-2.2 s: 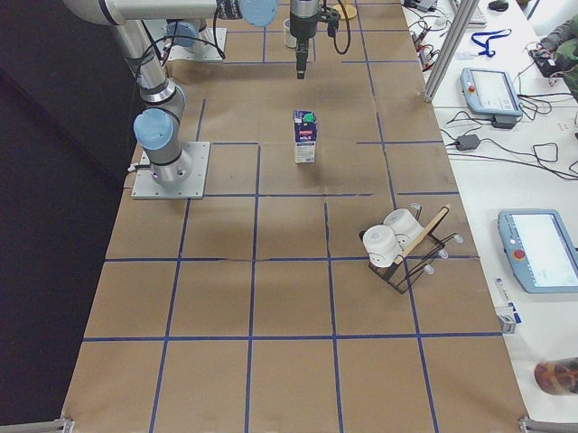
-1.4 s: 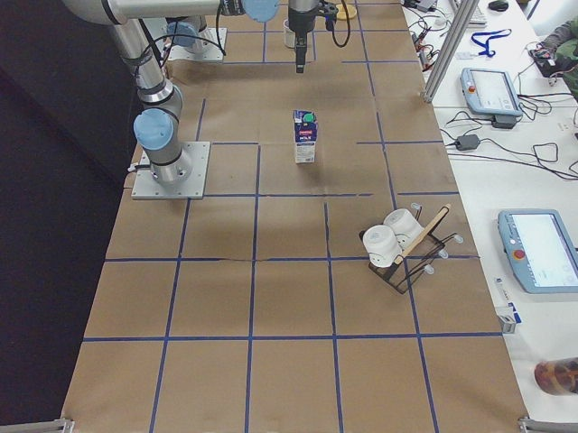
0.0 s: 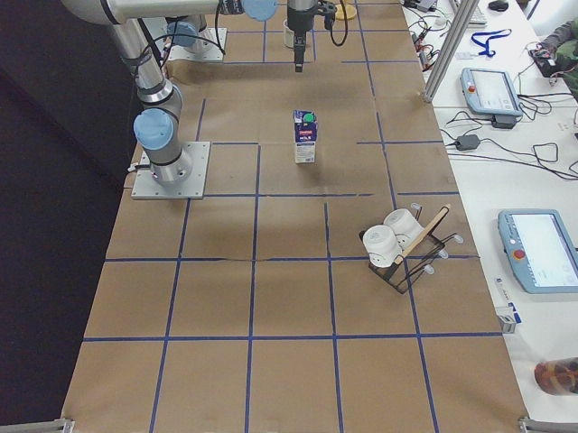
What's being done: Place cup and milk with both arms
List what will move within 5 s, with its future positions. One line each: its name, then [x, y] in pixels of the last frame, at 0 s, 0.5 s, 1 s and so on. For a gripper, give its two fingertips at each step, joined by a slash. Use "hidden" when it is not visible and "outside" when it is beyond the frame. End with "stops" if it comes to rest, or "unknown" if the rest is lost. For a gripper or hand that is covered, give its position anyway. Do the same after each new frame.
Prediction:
white mug: [293, 33] [293, 33] [293, 33] [293, 33] [293, 33] [293, 33] [293, 33] [299, 31] [308, 31] [326, 49] [343, 67]
robot's left gripper: outside outside outside/[294, 2] outside/[292, 11] [296, 6]/[295, 17] [297, 14]/[296, 24] [295, 20]/[295, 29] [296, 25]/[296, 26] [308, 21]/[308, 22] [330, 36]/[330, 36] [345, 55]/[345, 55]

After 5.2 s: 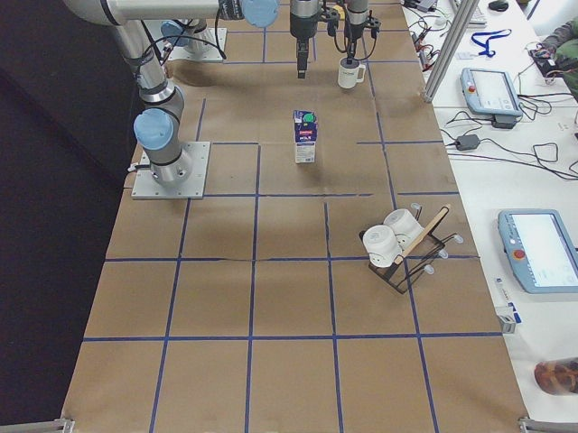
robot's left gripper: [349, 62]/[349, 62] [350, 68]/[350, 69] [350, 70]/[350, 71] [351, 64]/[351, 73] [343, 30]/[343, 43] outside outside outside stops
robot's right gripper: [302, 61]/[301, 78] [302, 61]/[301, 78] [302, 61]/[301, 78] [302, 61]/[301, 78] [302, 61]/[301, 79] [306, 71]/[305, 89] [306, 81]/[305, 100] [304, 98]/[304, 117] [305, 108]/[305, 126] [307, 113]/[308, 131] [307, 116]/[308, 132]

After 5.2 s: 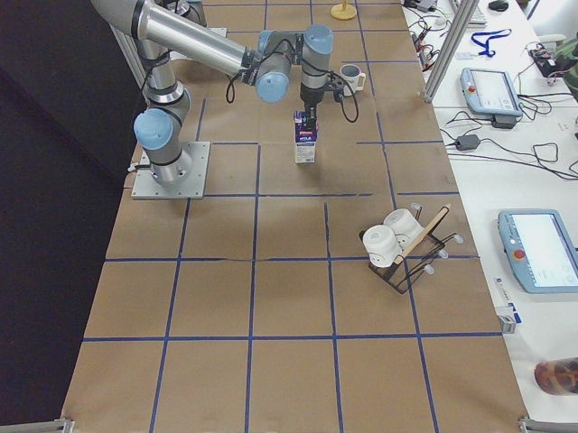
blue and white milk carton: [305, 137] [313, 131] [324, 122] [342, 104] [360, 87] stops
robot's right gripper: [307, 119]/[308, 132] [315, 115]/[316, 125] [321, 106]/[322, 116] [344, 84]/[346, 94] [368, 67]/[369, 76] [364, 73]/[365, 81] [363, 71]/[364, 79] [365, 62]/[366, 77] [360, 50]/[363, 67] [328, 54]/[329, 70] [302, 66]/[300, 83]

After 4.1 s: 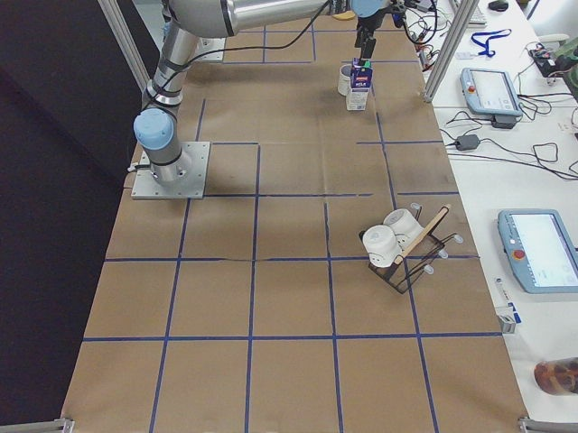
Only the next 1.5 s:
robot's right gripper: [358, 50]/[361, 66] [323, 56]/[324, 73] [301, 67]/[299, 84] [300, 66]/[298, 83]

